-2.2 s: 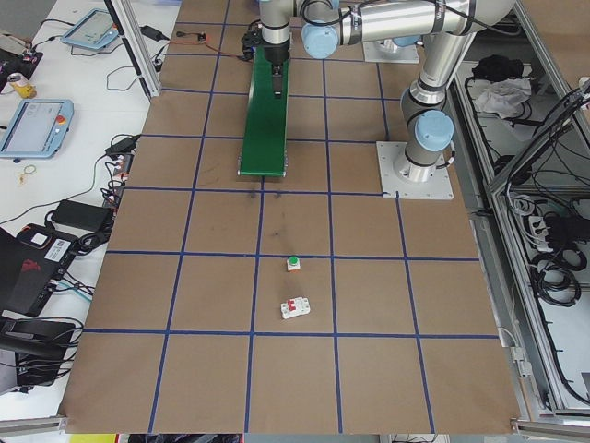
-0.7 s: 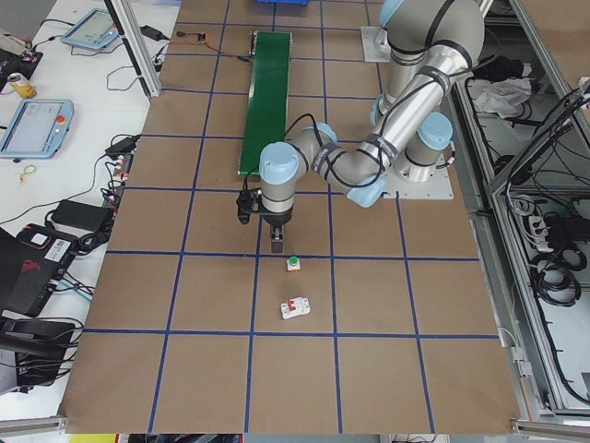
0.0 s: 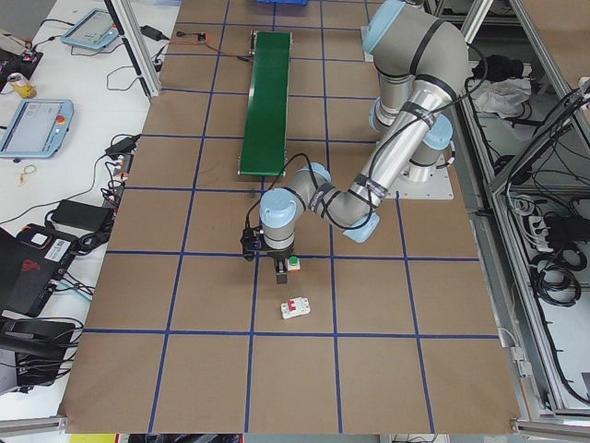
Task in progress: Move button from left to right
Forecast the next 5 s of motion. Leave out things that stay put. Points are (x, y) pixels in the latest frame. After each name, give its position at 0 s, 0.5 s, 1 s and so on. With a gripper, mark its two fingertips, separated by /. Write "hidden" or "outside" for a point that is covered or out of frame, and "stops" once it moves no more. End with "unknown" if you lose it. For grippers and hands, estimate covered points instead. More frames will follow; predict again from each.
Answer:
green push button with white and orange base: (293, 264) (293, 264) (293, 264) (289, 252) (278, 215) (267, 178) (259, 148) (262, 150) (263, 152) (265, 152) (265, 141)
right gripper: (281, 283)/(281, 269) (288, 281)/(287, 267) (293, 279)/(291, 265) (288, 265)/(288, 252) (275, 226)/(276, 214) (263, 186)/(264, 176) (253, 154)/(256, 145) (254, 156)/(257, 148) (258, 159)/(260, 149) (261, 156)/(263, 145) (267, 134)/(268, 124)

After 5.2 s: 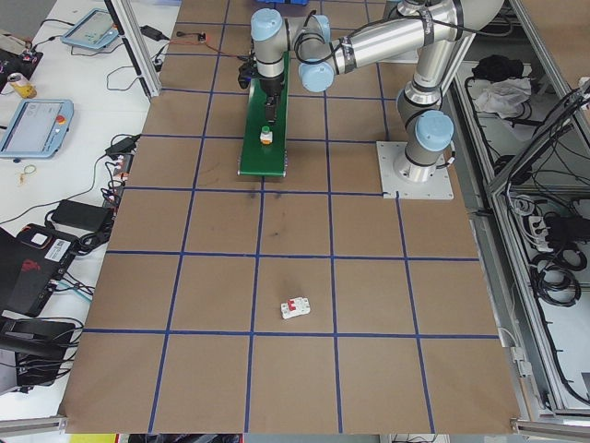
green push button with white and orange base: (265, 136) (267, 126) (268, 118) (268, 110) (269, 101) (270, 91) (271, 81) (272, 72) (272, 65) (273, 58) (274, 52)
right gripper: (269, 124)/(270, 114) (272, 120)/(273, 111) (275, 113)/(276, 104) (277, 105)/(279, 96) (282, 101)/(283, 93) (287, 101)/(288, 93) (293, 100)/(293, 92) stops
left gripper: outside outside outside outside outside outside (277, 34)/(277, 28) (276, 36)/(276, 29) (275, 39)/(275, 32) (274, 42)/(274, 35) (273, 50)/(273, 43)

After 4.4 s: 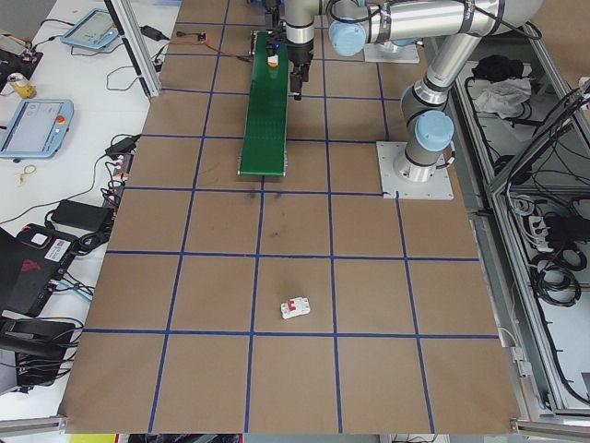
green push button with white and orange base: (273, 59) (273, 53) (272, 44) (266, 28) (263, 18) hidden hidden hidden hidden hidden hidden
left gripper: (275, 41)/(275, 33) (274, 48)/(274, 41) (271, 49)/(271, 41) (266, 32)/(266, 25) (263, 21)/(263, 15) outside outside outside outside outside outside

